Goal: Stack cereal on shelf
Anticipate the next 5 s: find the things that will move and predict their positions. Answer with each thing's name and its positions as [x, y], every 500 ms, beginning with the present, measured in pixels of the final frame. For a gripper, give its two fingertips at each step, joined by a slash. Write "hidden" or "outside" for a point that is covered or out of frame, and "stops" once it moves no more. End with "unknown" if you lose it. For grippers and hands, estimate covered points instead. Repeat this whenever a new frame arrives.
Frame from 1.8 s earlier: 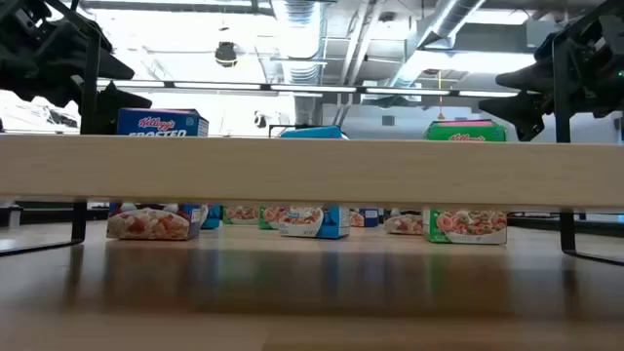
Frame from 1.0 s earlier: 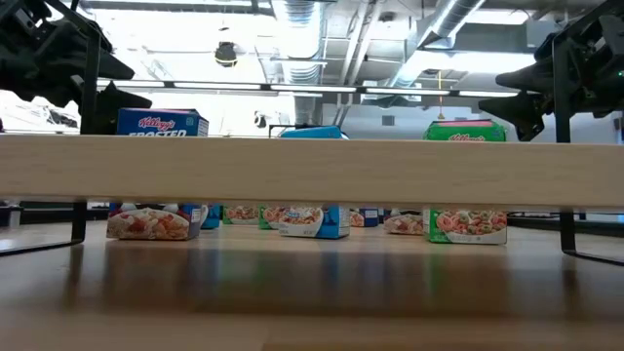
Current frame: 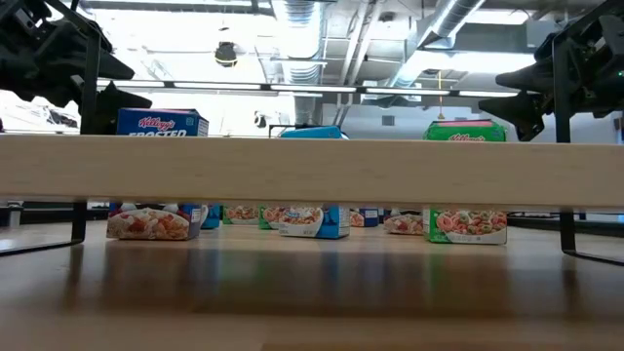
left gripper: [135, 74]/[152, 103] [140, 74]/[154, 106] [147, 48]/[159, 85] [154, 23]/[164, 65] outside outside outside outside outside outside outside
right gripper: [495, 80]/[478, 104] [495, 80]/[478, 104] [490, 70]/[476, 96] [484, 60]/[473, 87] outside outside [445, 60]/[446, 72] [438, 108]/[434, 117] [443, 141]/[429, 147] [441, 150]/[429, 154] [436, 154]/[429, 156]

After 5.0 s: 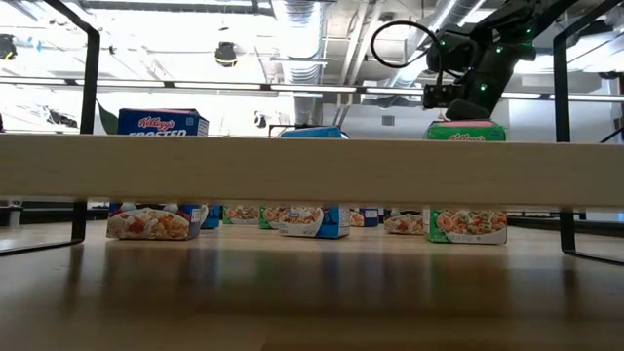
light blue Rice Krispies box: hidden [423, 135] [410, 102] [394, 61] [378, 20] [364, 7] [367, 22] [362, 39] [357, 47] stops
right gripper: [436, 154]/[429, 156] [437, 117]/[431, 118] outside outside outside outside [393, 0]/[395, 10] [383, 10]/[387, 21] [376, 16]/[380, 28] stops

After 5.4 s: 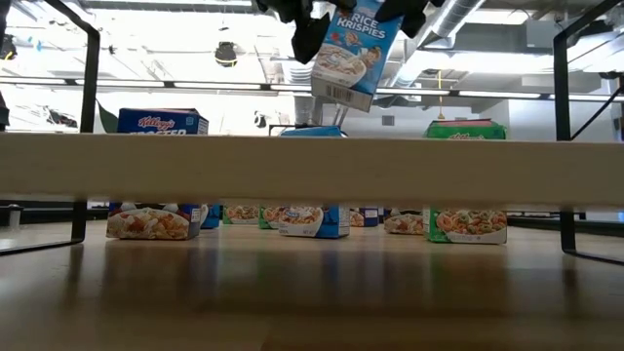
light blue Rice Krispies box: [358, 52] [357, 52] [357, 53] [358, 54] [374, 41] [403, 18] [439, 19] [547, 26] [597, 34] [598, 38] [603, 39]
left gripper: [351, 9]/[344, 24] [357, 11]/[347, 25] [359, 13]/[350, 24] [360, 15]/[351, 23] [374, 9]/[363, 14] [393, 0]/[382, 0] outside outside outside outside outside
right gripper: [374, 20]/[379, 31] [374, 20]/[379, 31] [375, 20]/[380, 32] [380, 13]/[386, 27] [388, 3]/[394, 20] outside outside outside outside outside outside

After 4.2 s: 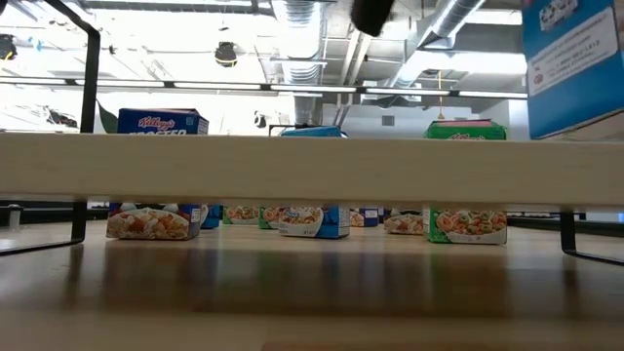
light blue Rice Krispies box: [595, 37] [600, 38] [605, 40] stops
left gripper: outside outside outside outside outside outside outside outside outside [156, 27]/[188, 54] [170, 34]/[199, 68]

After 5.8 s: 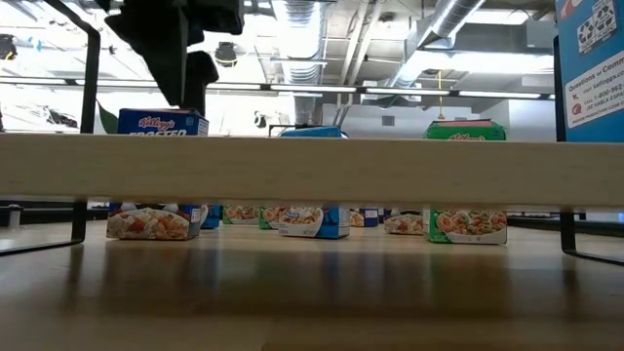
dark blue Frosted Flakes box: [158, 175] [158, 175] [158, 174] [159, 174] [184, 134] [246, 35] hidden [259, 15] [296, 20] [330, 22] [333, 23]
left gripper: [177, 105]/[196, 122] [170, 116]/[188, 127] [168, 122]/[184, 129] [171, 124]/[182, 128] [173, 126]/[180, 128] outside outside outside outside outside outside

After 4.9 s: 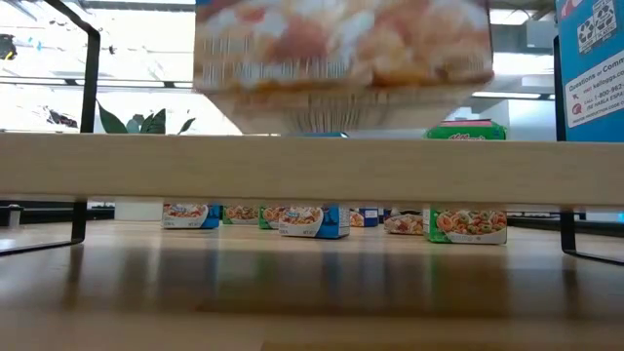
dark blue Frosted Flakes box: [341, 20] [301, 37] [313, 34] stops

